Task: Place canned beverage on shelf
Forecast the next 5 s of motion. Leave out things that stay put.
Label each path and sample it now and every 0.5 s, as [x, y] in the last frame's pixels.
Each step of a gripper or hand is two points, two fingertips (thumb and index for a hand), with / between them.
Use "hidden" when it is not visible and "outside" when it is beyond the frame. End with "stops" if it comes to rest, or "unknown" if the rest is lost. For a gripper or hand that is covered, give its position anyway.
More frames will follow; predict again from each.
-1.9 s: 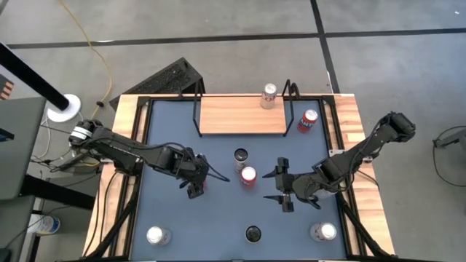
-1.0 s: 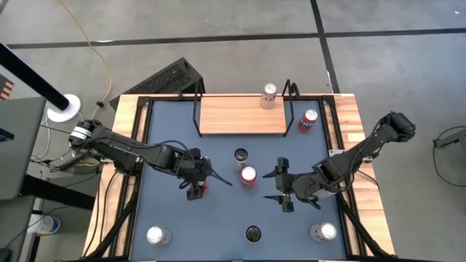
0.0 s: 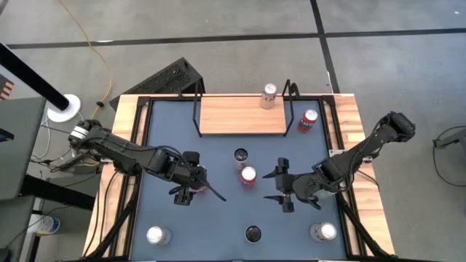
red beverage can: [200, 183] [200, 183] [200, 183] [200, 183] [200, 183] [200, 182] [201, 181] [203, 176] [214, 152] [226, 128] [235, 108]
robot's left gripper: [200, 173]/[196, 192] [201, 172]/[197, 190] [201, 171]/[197, 190] [200, 173]/[197, 191] [200, 174]/[197, 192] [202, 175]/[199, 192] [202, 176]/[199, 193] [202, 174]/[200, 188] [211, 160]/[210, 175] [219, 124]/[220, 139] [236, 95]/[238, 108]
robot's right gripper: [265, 197]/[263, 179] [264, 197]/[263, 179] [265, 197]/[263, 179] [265, 197]/[263, 179] [265, 197]/[263, 179] [265, 197]/[263, 179] [264, 197]/[263, 179] [264, 197]/[263, 179] [264, 197]/[263, 179] [264, 195]/[262, 177] [260, 171]/[260, 155]

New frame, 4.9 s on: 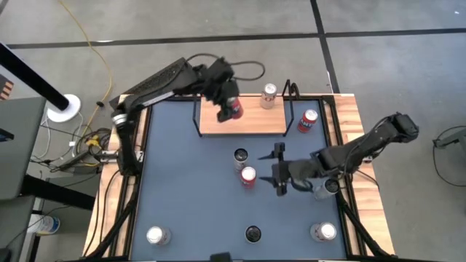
hand on the left: outside outside [197, 260]/[192, 255] [198, 259]/[193, 253] [198, 259]/[194, 253] [198, 259]/[193, 253] [198, 259]/[193, 251] [207, 258]/[203, 242] outside outside outside
robot's left gripper: [232, 99]/[235, 112] [235, 96]/[237, 108] [238, 99]/[238, 111] [237, 101]/[238, 112] [236, 103]/[237, 115] [236, 102]/[237, 115] [235, 98]/[235, 112] [226, 87]/[228, 103] [213, 91]/[215, 106] [200, 92]/[204, 109] [185, 98]/[193, 114]
robot's right gripper: [259, 176]/[259, 159] [263, 153]/[265, 137] [260, 145]/[263, 130] [257, 141]/[260, 126] [257, 136]/[260, 121] [257, 134]/[260, 120] [257, 134]/[260, 119] [257, 130]/[260, 115] [255, 126]/[258, 110] [247, 117]/[249, 102] [231, 106]/[235, 93]

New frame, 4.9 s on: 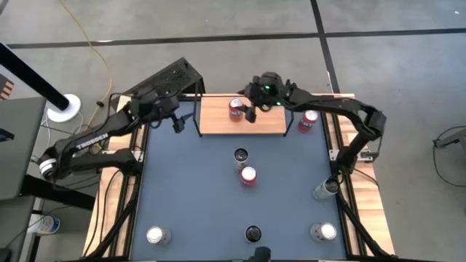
robot's right gripper: [234, 107]/[237, 94] [228, 106]/[231, 93] [222, 114]/[224, 100] [219, 119]/[221, 110] [223, 114]/[223, 114] [224, 112]/[224, 112] [230, 107]/[230, 107] [231, 101]/[231, 101] [235, 96]/[235, 96] stops

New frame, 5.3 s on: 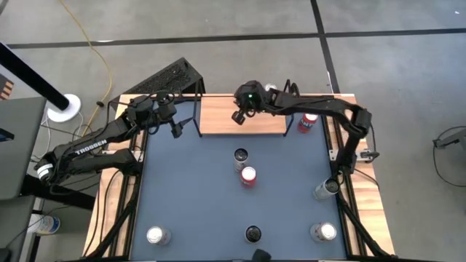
robot's left gripper: [185, 101]/[192, 118] [194, 113]/[196, 131] [200, 130]/[198, 149] [205, 145]/[201, 165] [206, 153]/[202, 174] [202, 169]/[197, 189] [194, 161]/[191, 182] stops
robot's right gripper: [235, 101]/[235, 101] [246, 126]/[246, 126] [260, 153]/[260, 153] [259, 180]/[259, 180] [256, 193]/[256, 193] [248, 207]/[247, 202] [246, 222]/[242, 208] [233, 166]/[234, 152] [235, 151]/[239, 139] [233, 148]/[236, 136] [233, 143]/[235, 130]

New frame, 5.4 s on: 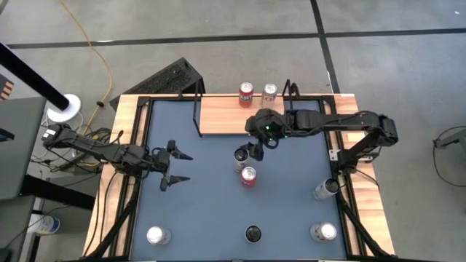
silver can with black top: [241, 160] [241, 160] [241, 160] [241, 160] [238, 158] [235, 156] [232, 151] [227, 133] [223, 116] [220, 116] [218, 116]
robot's right gripper: [241, 147]/[245, 130] [237, 154]/[244, 138] [235, 157]/[244, 141] [234, 160]/[243, 145] [233, 161]/[242, 147] [234, 159]/[239, 149] [225, 153]/[226, 142] [224, 124]/[223, 113] [221, 114]/[219, 104] [217, 110]/[215, 101] [214, 114]/[213, 105]

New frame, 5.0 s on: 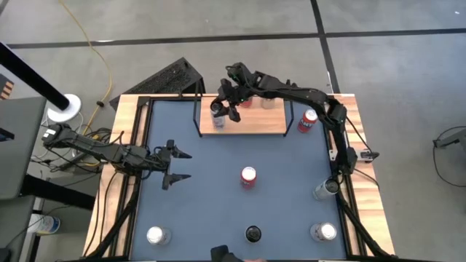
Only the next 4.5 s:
hand on the right: outside [239, 261]/[243, 256] [234, 260]/[233, 249] [231, 260]/[232, 250] [228, 261]/[231, 250] outside outside outside outside outside
robot's right gripper: [214, 114]/[213, 105] [216, 112]/[215, 103] [216, 113]/[214, 101] [215, 111]/[214, 98] [210, 101]/[211, 89] [209, 106]/[213, 93] [214, 103]/[218, 91] [215, 100]/[221, 87] [215, 105]/[220, 92] [214, 106]/[218, 94]

